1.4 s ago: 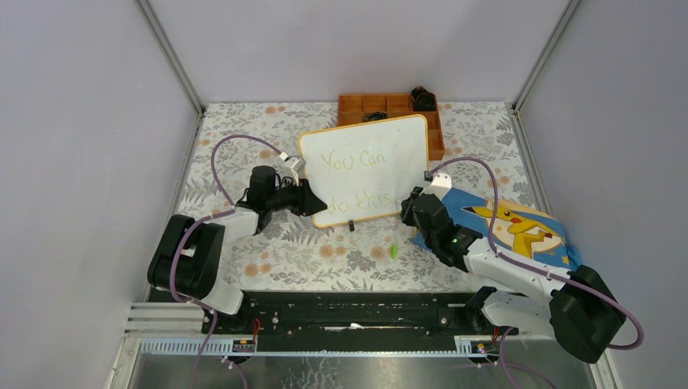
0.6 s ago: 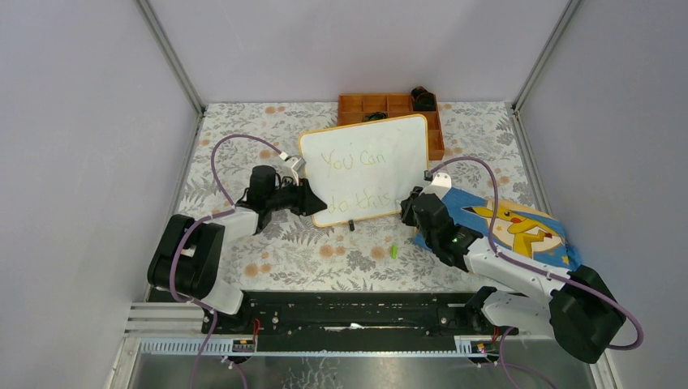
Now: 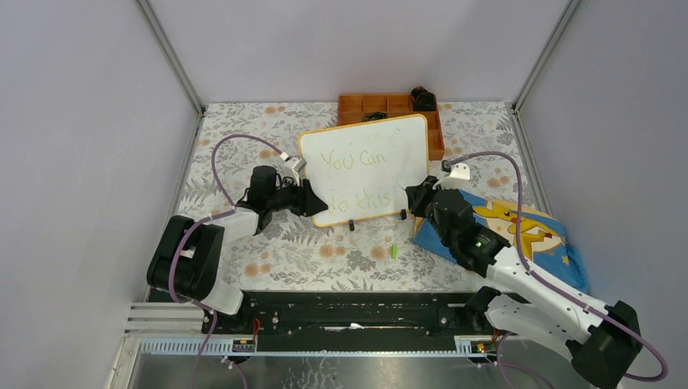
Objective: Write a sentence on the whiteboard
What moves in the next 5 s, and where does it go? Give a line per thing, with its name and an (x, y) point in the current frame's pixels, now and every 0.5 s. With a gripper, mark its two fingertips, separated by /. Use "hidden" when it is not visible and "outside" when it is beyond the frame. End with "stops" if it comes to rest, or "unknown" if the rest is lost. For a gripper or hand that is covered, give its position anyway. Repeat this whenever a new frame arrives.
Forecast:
white marker pen: (415, 193) (416, 197) (416, 201) (417, 205) (407, 216) (405, 214) (396, 207) (386, 200) (388, 196) (393, 199) (399, 203)
robot's left gripper: (321, 202)/(328, 204) (312, 197)/(330, 203) (268, 186)/(293, 185) (240, 191)/(266, 180) (242, 190)/(269, 181) (254, 192)/(282, 188) (296, 201)/(315, 208) (321, 193)/(327, 200) (370, 214)/(378, 219) (377, 193)/(384, 193) (382, 183)/(385, 182)
robot's right gripper: (409, 188)/(411, 188) (417, 192)/(420, 193) (421, 196)/(424, 196) (418, 202)/(421, 202) (408, 204)/(410, 204) (407, 201)/(409, 201) (405, 203)/(407, 203) (393, 183)/(394, 183) (396, 184)/(397, 184) (402, 185)/(402, 185) (401, 187)/(402, 187)

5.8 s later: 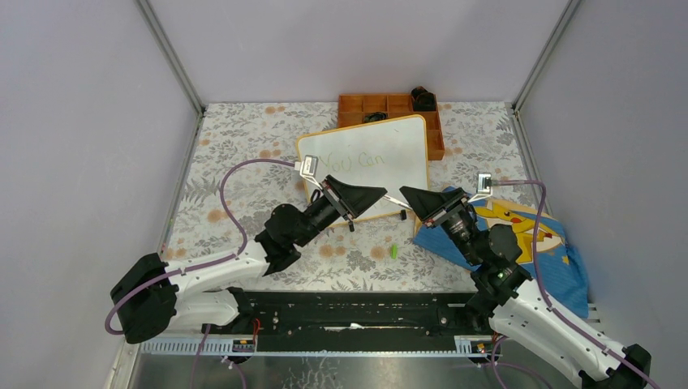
white marker pen: (400, 203) (399, 202) (395, 200) (398, 200) (421, 206) (444, 212) (456, 214) stops
robot's left gripper: (384, 189)/(385, 187) (385, 188)/(385, 188) (379, 185)/(379, 184) (377, 185)/(378, 185) (359, 193)/(369, 185) (326, 223)/(349, 217) (378, 240)/(407, 247) (388, 248)/(406, 253) (388, 247)/(399, 250) (391, 249)/(391, 249) (357, 264)/(357, 264)
robot's right gripper: (402, 187)/(402, 186) (401, 187)/(401, 187) (394, 195)/(395, 194) (392, 194)/(392, 194) (413, 195)/(414, 195) (445, 209)/(447, 209) (456, 213)/(458, 213) (462, 213)/(464, 213) stops

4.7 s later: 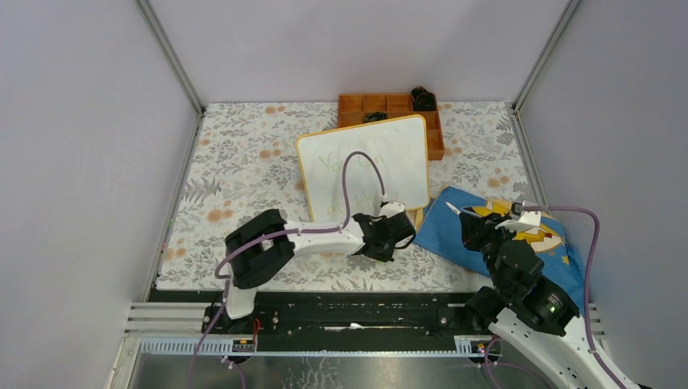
white marker pen: (462, 214) (460, 214) (459, 214) (458, 214) (444, 202) (415, 172) (378, 139) (366, 177) (342, 197) (332, 194) (324, 195)
green marker cap: hidden hidden hidden hidden hidden (331, 186) (318, 155) (306, 150) (299, 146) (290, 149) (288, 152)
robot's left gripper: (382, 253)/(382, 253) (355, 264)/(355, 264) (351, 263)/(359, 265) (354, 265)/(355, 265) (354, 244)/(354, 244) (333, 184)/(333, 184) (317, 150)/(317, 150) (308, 148)/(308, 148) (295, 142)/(295, 142) (294, 148)/(294, 148) (289, 150)/(289, 150)
robot's right gripper: (463, 213)/(465, 213) (461, 213)/(463, 214) (461, 213)/(463, 214) (461, 213)/(463, 213) (448, 208)/(450, 208) (422, 168)/(424, 168) (370, 134)/(372, 133) (369, 178)/(372, 177) (339, 209)/(341, 207) (336, 201)/(339, 199) (328, 203)/(331, 201)

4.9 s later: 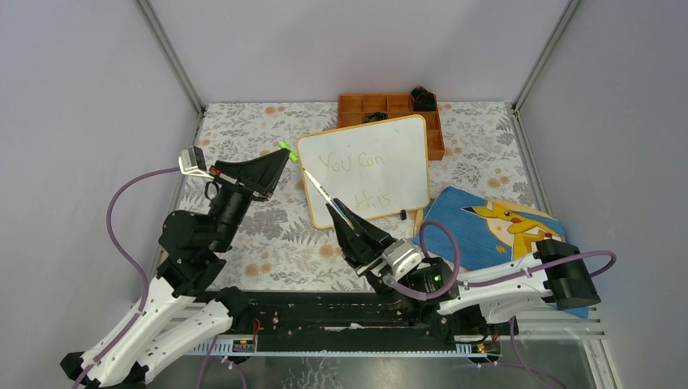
white marker pen: (325, 194) (322, 196) (319, 197) (316, 198) (316, 197) (316, 196) (316, 196) (315, 195) (317, 192) (320, 183) (324, 173)
green marker cap: (288, 152) (288, 153) (288, 154) (288, 156) (288, 158) (288, 159) (289, 160) (292, 162) (296, 160) (299, 151) (304, 142)
robot's left gripper: (290, 150)/(290, 150) (291, 151)/(291, 151) (291, 154)/(291, 154) (290, 155)/(290, 155) (289, 156)/(289, 156) (290, 157)/(290, 157) (291, 159)/(291, 159) (293, 161)/(293, 161) (298, 160)/(298, 160) (302, 151)/(302, 151) (306, 142)/(306, 142)
robot's right gripper: (330, 202)/(333, 200) (326, 203)/(329, 201) (321, 205)/(324, 202) (319, 204)/(322, 202) (319, 204)/(322, 202) (320, 202)/(323, 200) (319, 202)/(323, 200) (318, 202)/(321, 200) (320, 195)/(323, 193) (320, 183)/(323, 182) (323, 172)/(326, 170)

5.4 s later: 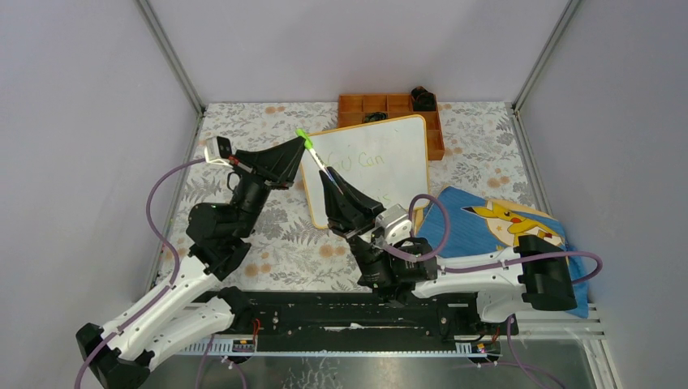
white marker pen: (325, 170) (325, 169) (323, 168) (320, 167) (321, 163) (330, 154) (336, 160) (341, 167) (347, 174) stops
green marker cap: (305, 139) (305, 138) (302, 137) (299, 137) (301, 133) (311, 125) (314, 133) (317, 141) (320, 150) stops
robot's left gripper: (307, 139)/(307, 139) (309, 139)/(309, 139) (311, 139)/(311, 139) (311, 139)/(311, 139) (304, 149)/(304, 149) (331, 174)/(329, 174) (316, 164)/(312, 161) (321, 147)/(324, 146) (324, 147)/(327, 146) (320, 147)/(321, 146) (320, 147)/(321, 146)
robot's right gripper: (324, 168)/(327, 167) (324, 166)/(327, 165) (322, 165)/(326, 164) (322, 163)/(325, 161) (319, 166)/(323, 165) (330, 155)/(333, 153) (357, 156)/(360, 155) (355, 169)/(357, 167) (350, 173)/(352, 171) stops

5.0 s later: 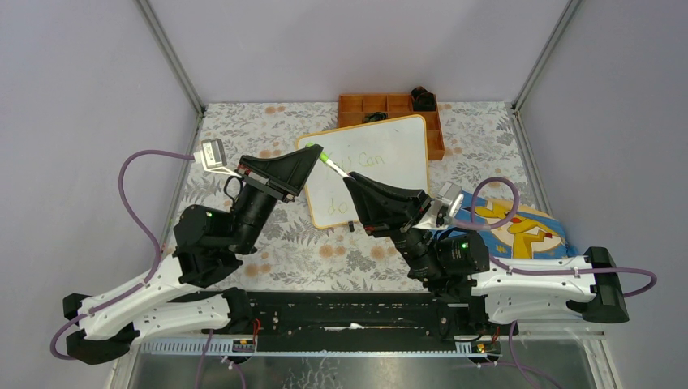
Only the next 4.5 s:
white marker pen: (345, 175) (344, 176) (346, 173) (344, 171) (340, 171) (335, 173) (332, 173) (330, 173) (317, 179) (302, 194)
green marker cap: (317, 153) (315, 153) (319, 149) (318, 146) (315, 146) (309, 149) (308, 151) (307, 151) (295, 156) (283, 170)
robot's left gripper: (320, 147)/(321, 146) (321, 147)/(321, 147) (328, 146)/(328, 146) (336, 143)/(335, 143) (329, 151)/(328, 150) (333, 172)/(330, 169) (335, 168)/(336, 165) (335, 164)/(335, 164) (324, 168)/(324, 168) (309, 189)/(309, 189)
robot's right gripper: (347, 176)/(350, 173) (346, 177)/(348, 175) (349, 173)/(351, 171) (350, 168)/(353, 166) (343, 170)/(345, 168) (337, 171)/(339, 169) (334, 173)/(336, 171) (334, 175)/(336, 173) (326, 208)/(345, 183) (324, 239)/(338, 213)

